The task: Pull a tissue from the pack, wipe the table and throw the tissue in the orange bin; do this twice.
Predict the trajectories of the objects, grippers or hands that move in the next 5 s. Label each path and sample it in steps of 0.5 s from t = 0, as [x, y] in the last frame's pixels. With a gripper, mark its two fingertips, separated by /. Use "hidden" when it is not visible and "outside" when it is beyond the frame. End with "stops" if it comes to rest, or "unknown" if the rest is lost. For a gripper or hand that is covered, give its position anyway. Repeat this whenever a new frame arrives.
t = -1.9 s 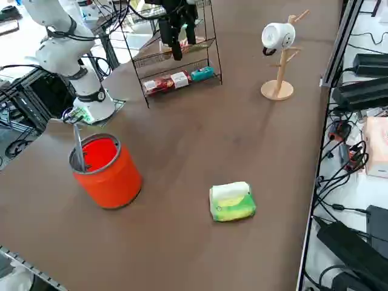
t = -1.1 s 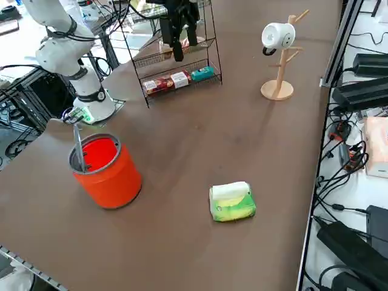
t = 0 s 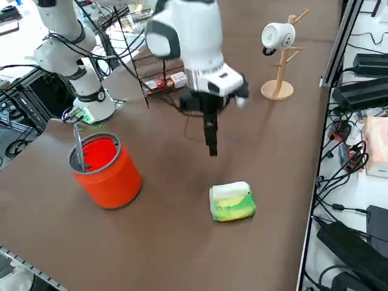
white tissue: [230, 190] [230, 190] [230, 190] [230, 190] [230, 190] [230, 190] [228, 178] [226, 162] [221, 142] [211, 114] [206, 110]
gripper: [214, 155]/[214, 136] [227, 184]/[221, 167] [229, 194]/[223, 178] [228, 195]/[222, 182] [227, 195]/[223, 185] [227, 193]/[225, 189] [229, 190]/[228, 190] [228, 165]/[228, 165] [220, 117]/[220, 117] [210, 94]/[210, 94] [209, 97]/[209, 97]

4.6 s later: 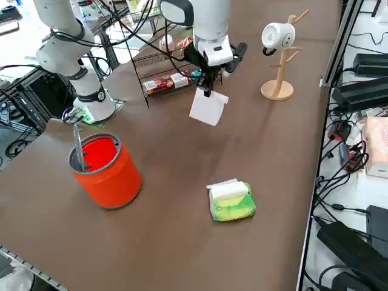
white tissue: [208, 107] [205, 111] [202, 115] [200, 119] [198, 123] [196, 127] [197, 127] [197, 127] [198, 126] [199, 126] [196, 120]
gripper: [209, 94]/[209, 94] [208, 99]/[208, 99] [200, 107]/[201, 107] [196, 113]/[196, 113] [190, 122]/[190, 122] [192, 123]/[192, 123] [198, 119]/[198, 119] [196, 122]/[196, 122] [194, 126]/[195, 126] [198, 125]/[198, 125] [201, 113]/[201, 113]

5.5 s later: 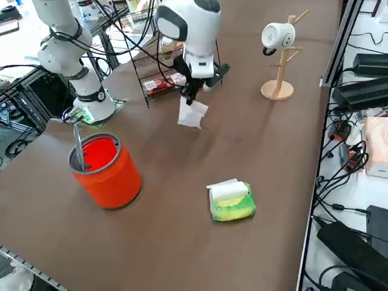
white tissue: [192, 113] [161, 114] [131, 116] [114, 121] [109, 131] [105, 143] [103, 156] hidden hidden hidden hidden
gripper: [190, 103]/[190, 102] [161, 95]/[162, 95] [126, 100]/[126, 100] [92, 100]/[92, 100] [90, 111]/[90, 110] [97, 133]/[97, 133] [93, 149]/[94, 149] [90, 152]/[102, 146] [92, 151]/[109, 140] [129, 140]/[141, 127] [187, 164]/[188, 149]

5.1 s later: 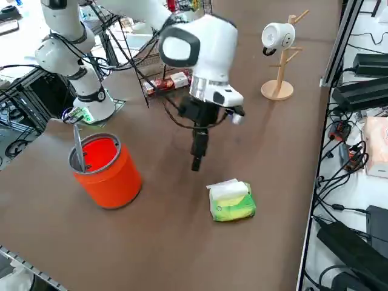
white tissue: [228, 189] [228, 189] [228, 189] [228, 189] [228, 189] [227, 187] [226, 186] [224, 179] [218, 155] [211, 132] [211, 123]
gripper: [196, 170]/[195, 155] [221, 186]/[216, 173] [226, 194]/[220, 183] [223, 197]/[218, 190] [221, 195]/[220, 193] [223, 193]/[223, 193] [221, 189]/[221, 189] [209, 174]/[209, 173] [203, 142]/[203, 142] [200, 113]/[200, 113] [207, 94]/[207, 93]

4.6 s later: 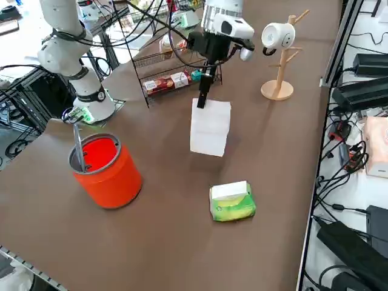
white tissue: [210, 127] [212, 121] [214, 116] [214, 113] [206, 119] [204, 123] stops
gripper: [201, 106]/[201, 106] [208, 92]/[208, 92] [209, 94]/[209, 94] [208, 96]/[208, 96] [197, 109]/[198, 109] [195, 120]/[195, 120] [197, 124]/[198, 123] [204, 118]/[204, 118] [204, 120]/[204, 120] [200, 127]/[200, 127] [195, 133]/[195, 132]

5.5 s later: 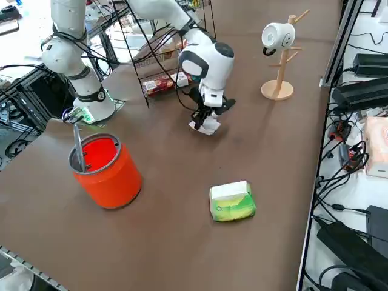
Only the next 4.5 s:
white tissue: [205, 125] [203, 120] [201, 116] [186, 112] [158, 110] [137, 115] [119, 123] [101, 130] [97, 141] [97, 150]
gripper: [198, 127]/[199, 127] [201, 117]/[201, 117] [199, 108]/[199, 108] [183, 101]/[183, 101] [153, 97]/[154, 97] [124, 102]/[124, 102] [99, 101]/[99, 101] [90, 117]/[91, 117] [95, 135]/[96, 135] [90, 141]/[91, 141]

